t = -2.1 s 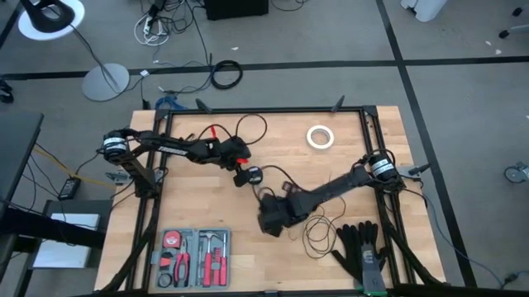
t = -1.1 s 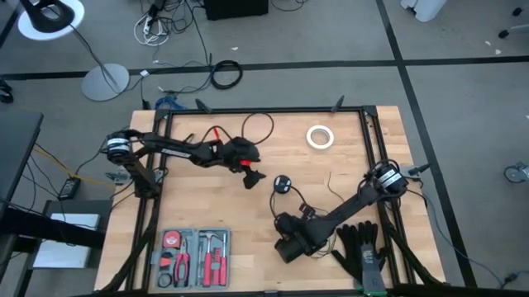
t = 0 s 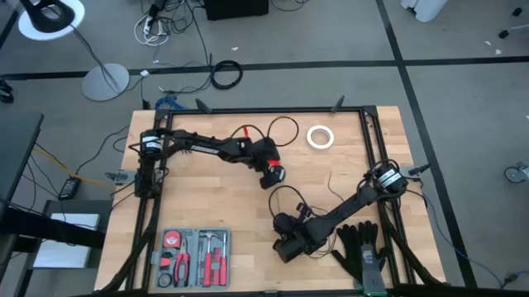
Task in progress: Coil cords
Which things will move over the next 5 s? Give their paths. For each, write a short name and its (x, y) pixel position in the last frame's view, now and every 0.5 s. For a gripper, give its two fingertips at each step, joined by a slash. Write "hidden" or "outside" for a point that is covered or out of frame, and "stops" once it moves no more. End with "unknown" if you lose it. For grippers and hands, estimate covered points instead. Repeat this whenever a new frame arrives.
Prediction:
black spool: (276, 174) (267, 175) (273, 180) (275, 179) (274, 176) (259, 169) (249, 182) (248, 205) stops
thin dark cord: (316, 224) (315, 223) (316, 223) (316, 224) (316, 224) (314, 223) (311, 223) (310, 223) (307, 219) (305, 214) (305, 212)
robot's left gripper: (271, 163)/(275, 177) (258, 154)/(264, 167) (242, 151)/(249, 163) (256, 155)/(262, 167) (267, 163)/(272, 175) (254, 154)/(260, 166) (230, 145)/(238, 156) (225, 145)/(232, 154) (240, 153)/(244, 163) (232, 167)/(236, 176) (234, 164)/(237, 173)
robot's right gripper: (283, 223)/(283, 223) (289, 226)/(289, 226) (293, 226)/(293, 226) (289, 224)/(289, 224) (288, 225)/(288, 225) (291, 226)/(291, 226) (308, 225)/(308, 225) (312, 224)/(312, 224) (264, 213)/(264, 213) (272, 179)/(272, 179) (286, 174)/(289, 168)

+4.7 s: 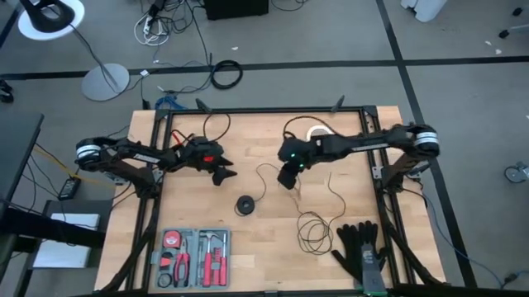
robot's left gripper: (233, 165)/(237, 174) (234, 163)/(238, 172) (238, 161)/(240, 170) (229, 164)/(229, 178) (214, 166)/(214, 181) (208, 166)/(207, 183) stops
robot's right gripper: (280, 173)/(282, 170) (287, 180)/(291, 173) (297, 184)/(302, 177) (299, 187)/(302, 179) (299, 189)/(302, 181) (298, 187)/(302, 179) (295, 187)/(299, 179) (299, 185)/(302, 175) (317, 182)/(317, 173) (329, 184)/(327, 174) (331, 178)/(331, 168)

